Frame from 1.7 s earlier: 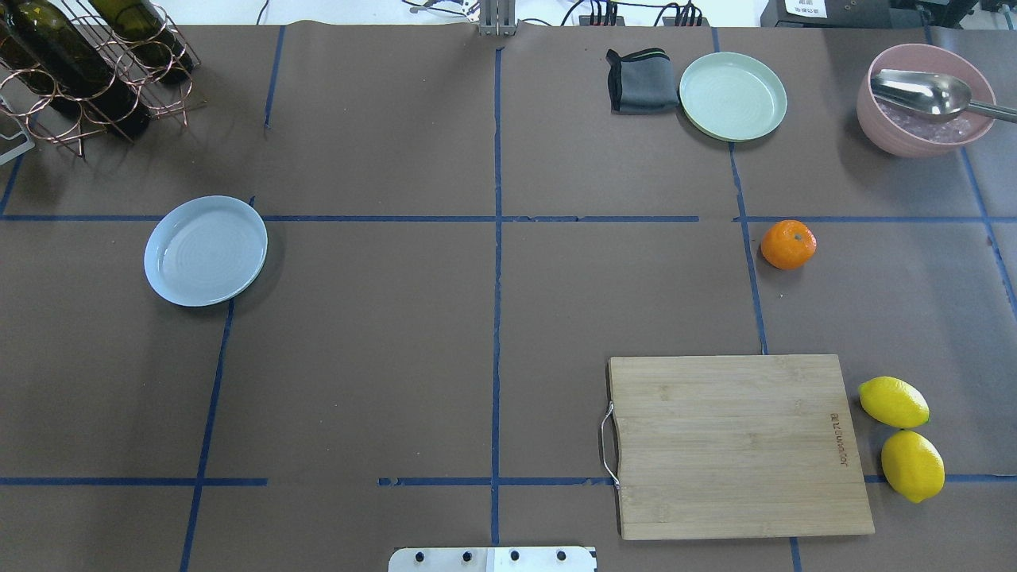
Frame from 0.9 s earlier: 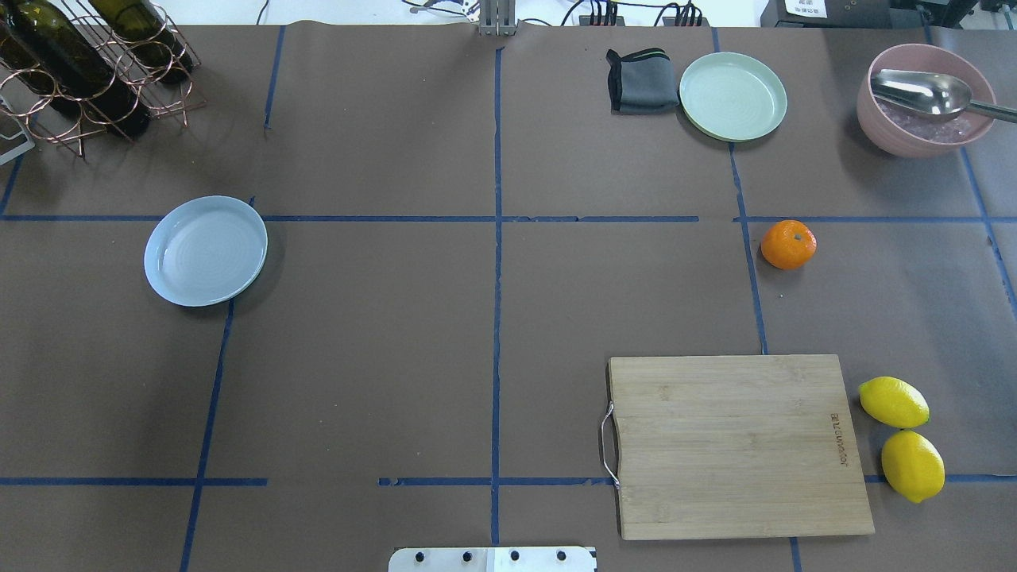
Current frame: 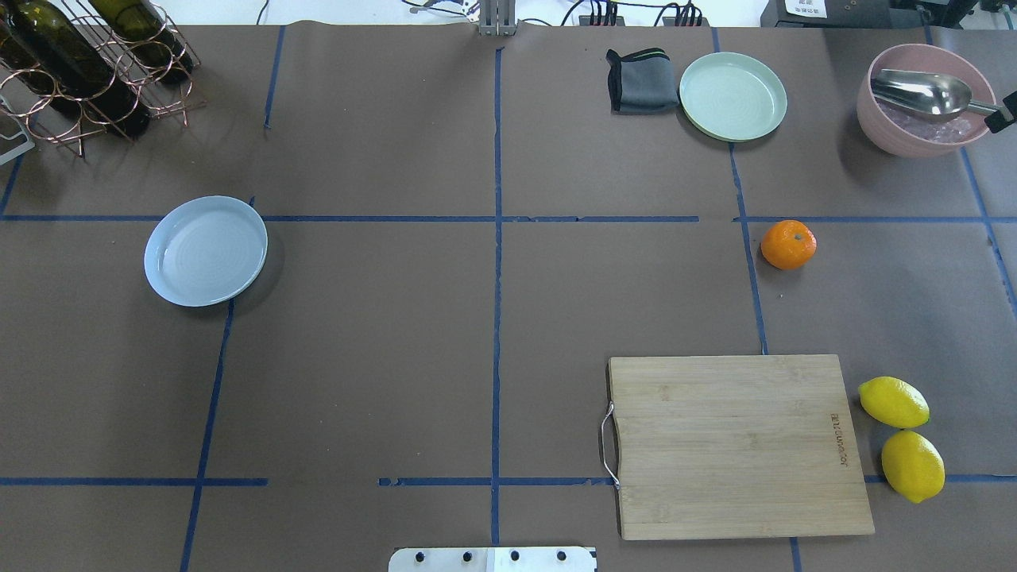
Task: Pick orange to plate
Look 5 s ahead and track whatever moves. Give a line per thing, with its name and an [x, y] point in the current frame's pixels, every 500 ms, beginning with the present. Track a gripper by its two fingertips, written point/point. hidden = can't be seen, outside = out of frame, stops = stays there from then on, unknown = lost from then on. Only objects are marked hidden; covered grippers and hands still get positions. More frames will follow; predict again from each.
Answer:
light blue plate: [205, 251] [205, 251] [205, 251] [205, 251] [205, 251] [205, 244] [206, 228] [213, 200] [315, 133] [439, 177] [493, 204]
robot's left gripper: outside outside [51, 207]/[102, 214] [116, 243]/[164, 244] [134, 244]/[175, 244] [153, 259]/[189, 260] [170, 258]/[175, 258] [155, 199]/[156, 199] [257, 148]/[259, 147] [406, 200]/[408, 199] [446, 222]/[447, 222]
robot's right gripper: [993, 128]/outside [995, 125]/outside [982, 110]/outside [966, 106]/outside [965, 103]/outside [964, 101]/outside [964, 101]/outside [947, 114]/[1006, 115] [867, 124]/[927, 126] [795, 144]/[855, 148] [783, 153]/[842, 156]

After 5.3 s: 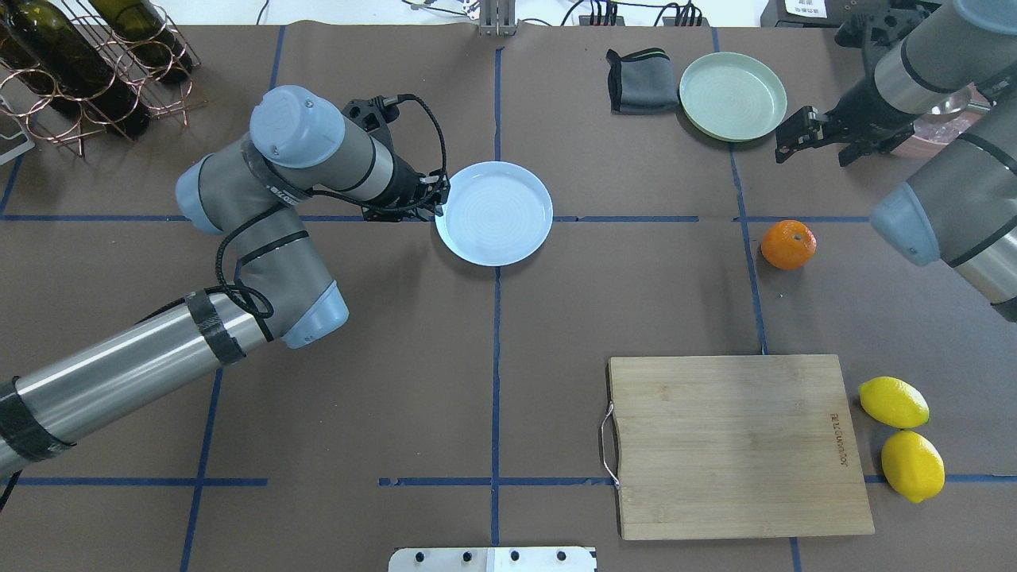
orange: [788, 245] [788, 245] [788, 245] [788, 245] [764, 226] [737, 203] [691, 176] [585, 179] [505, 191] [472, 198] [460, 191]
robot's left gripper: [428, 211]/[436, 208] [347, 163]/[397, 143] [316, 145]/[368, 127] [310, 139]/[362, 121] [309, 139]/[361, 121] [277, 127]/[329, 114] [165, 91]/[220, 98] [69, 60]/[126, 79] [45, 57]/[103, 76] [38, 59]/[98, 78] [15, 70]/[75, 87]
robot's right gripper: [779, 159]/[837, 162] [758, 194]/[817, 193] [756, 220]/[814, 217] [757, 235]/[814, 231] [759, 239]/[810, 236] [742, 223]/[786, 221] [666, 168]/[712, 171] [561, 166]/[606, 170] [482, 190]/[527, 190] [461, 196]/[515, 197] [512, 142]/[572, 140]

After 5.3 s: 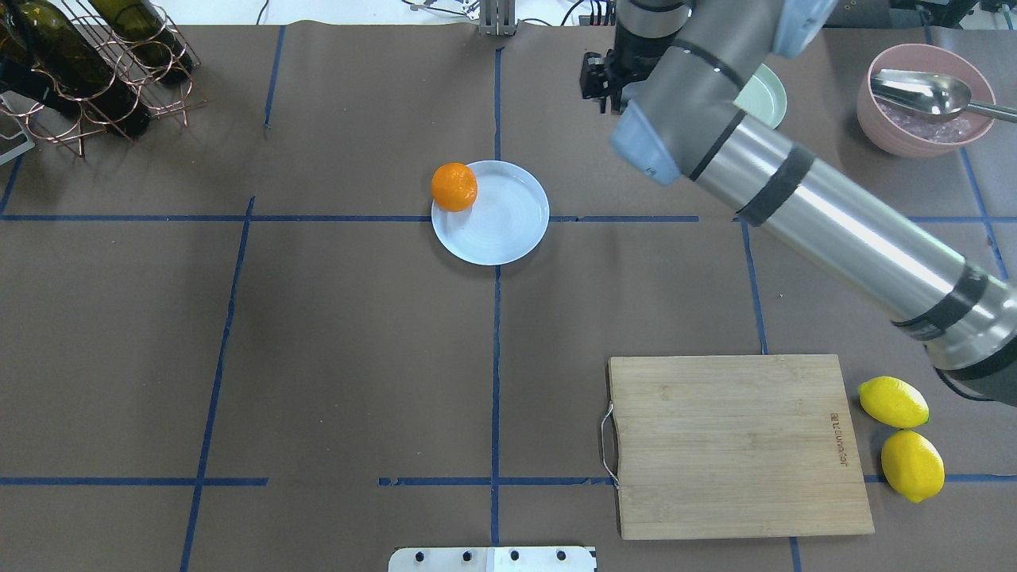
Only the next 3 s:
robot's left gripper: outside/[48, 98] outside outside outside outside outside outside
robot's right gripper: [605, 110]/[666, 101] [803, 71]/[865, 55] [994, 95]/outside outside outside outside outside

